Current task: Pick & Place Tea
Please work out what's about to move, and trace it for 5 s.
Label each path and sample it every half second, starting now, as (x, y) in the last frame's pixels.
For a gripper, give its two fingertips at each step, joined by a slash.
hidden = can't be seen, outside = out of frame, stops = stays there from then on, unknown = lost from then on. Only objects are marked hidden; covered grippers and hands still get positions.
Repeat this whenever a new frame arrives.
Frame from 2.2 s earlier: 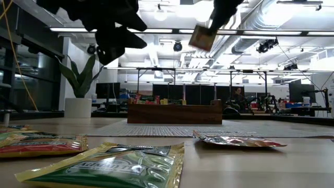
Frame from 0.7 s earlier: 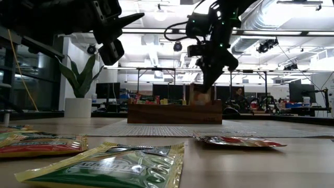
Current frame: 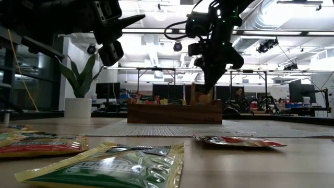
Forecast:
robot's left gripper: (142, 4)/outside (142, 4)/outside (142, 4)/outside (142, 3)/outside (141, 8)/outside (137, 34)/(135, 15) (131, 29)/(135, 7) (178, 62)/(194, 37) (175, 89)/(193, 70) (171, 92)/(189, 74) (169, 93)/(187, 75)
robot's right gripper: (207, 92)/(207, 92) (205, 91)/(205, 91) (205, 91)/(204, 91) (206, 91)/(204, 90) (207, 61)/(206, 61) (210, 28)/(210, 29) (232, 46)/(231, 46) (275, 79)/(275, 79) (272, 86)/(272, 86) (261, 102)/(261, 102) (263, 144)/(263, 144)

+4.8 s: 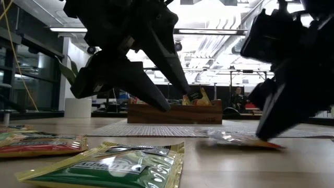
orange tea packet: (239, 140) (235, 141) (234, 142) (233, 142) (233, 142) (232, 144) (225, 139) (210, 120) (195, 66) (189, 61) (187, 72)
robot's left gripper: (169, 94)/(187, 76) (170, 94)/(189, 76) (180, 120)/(201, 104) (194, 122)/(214, 105) (198, 127)/(216, 111) (203, 122)/(203, 122) (203, 122)/(203, 122) (199, 87)/(199, 87) (195, 37)/(195, 37) (185, 51)/(185, 51) (187, 53)/(187, 53)
robot's right gripper: (263, 138)/(263, 138) (271, 166)/(271, 166) (267, 164)/(267, 164) (262, 161)/(262, 161) (259, 158)/(259, 158) (259, 157)/(259, 157) (252, 80)/(252, 80) (265, 26)/(265, 26) (269, 25)/(269, 25) (267, 26)/(267, 26) (271, 30)/(271, 30)

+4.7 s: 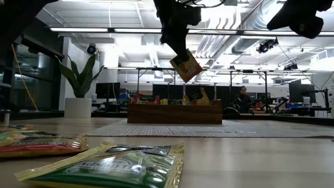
orange tea packet: (186, 66) (188, 78) (201, 78) (197, 76) (196, 64) (200, 56) (196, 56) (197, 56) (198, 56) (198, 56) (202, 63)
robot's left gripper: (185, 53)/(185, 53) (186, 64)/(186, 64) (200, 66)/(200, 66) (194, 62)/(194, 62) (194, 50)/(194, 50) (197, 41)/(197, 41) (193, 42)/(193, 42) (195, 41)/(195, 41) (196, 41)/(196, 41) (195, 42)/(196, 42) (191, 45)/(195, 42)
robot's right gripper: (269, 28)/(269, 28) (274, 33)/(274, 33) (275, 33)/(275, 33) (252, 33)/(252, 35) (232, 46)/(231, 54) (215, 38)/(214, 46) (199, 41)/(198, 48) (197, 39)/(196, 44) (197, 40)/(197, 41) (197, 41)/(197, 41) (199, 47)/(199, 47)

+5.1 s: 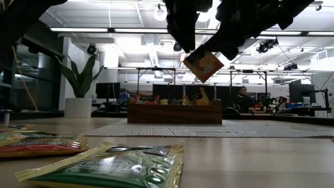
orange tea packet: (198, 99) (198, 99) (198, 99) (198, 100) (198, 100) (197, 104) stops
orange tea packet: (203, 64) (205, 68) (218, 66) (209, 79) (200, 92) (200, 101) (200, 103) stops
robot's left gripper: (187, 46)/(192, 44) (168, 35)/(173, 33) (183, 28)/(191, 21) (195, 30)/(206, 19) (182, 32)/(193, 22) (179, 34)/(190, 25) (179, 34)/(191, 25) (177, 35)/(189, 26) (172, 36)/(184, 27) (185, 45)/(198, 31) (228, 39)/(245, 8)
robot's right gripper: (200, 50)/(200, 50) (202, 55)/(202, 55) (218, 54)/(218, 54) (206, 62)/(206, 62) (200, 79)/(200, 79) (198, 91)/(198, 91) (198, 93)/(198, 93) (198, 92)/(199, 94) (202, 61)/(203, 64) (238, 34)/(238, 35) (276, 53)/(276, 53)

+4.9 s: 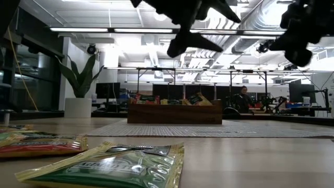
robot's left gripper: (223, 39)/(239, 9) (232, 63)/(252, 32) (249, 52)/(269, 13) (273, 48)/outside (318, 37)/outside outside (322, 80)/outside (297, 105)/outside (286, 116)/(328, 77) (294, 122)/outside (307, 137)/outside
robot's right gripper: (271, 49)/(270, 49) (278, 50)/(278, 50) outside outside outside outside outside outside outside outside outside

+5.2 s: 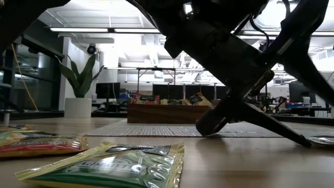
orange tea packet: (330, 141) (324, 135) (324, 132) (304, 70) (227, 70) (205, 76) (200, 80) (200, 89) (199, 94) (198, 99) (198, 101)
robot's left gripper: (312, 136)/outside (328, 124)/(330, 123) (322, 127)/(322, 127) (283, 55)/(283, 55) (205, 52)/(205, 52) (192, 64)/(192, 64) (192, 68)/(192, 68) (192, 79)/(192, 79) (193, 85)/(193, 85) (191, 93)/(191, 93) (185, 94)/(186, 94)
robot's right gripper: outside outside outside (327, 17)/(327, 17) (314, 19)/(314, 19) (295, 26)/(295, 26) (279, 28)/(279, 28) (274, 30)/(274, 30) (273, 29)/(273, 29) (273, 35)/(273, 35) (279, 42)/(279, 42)

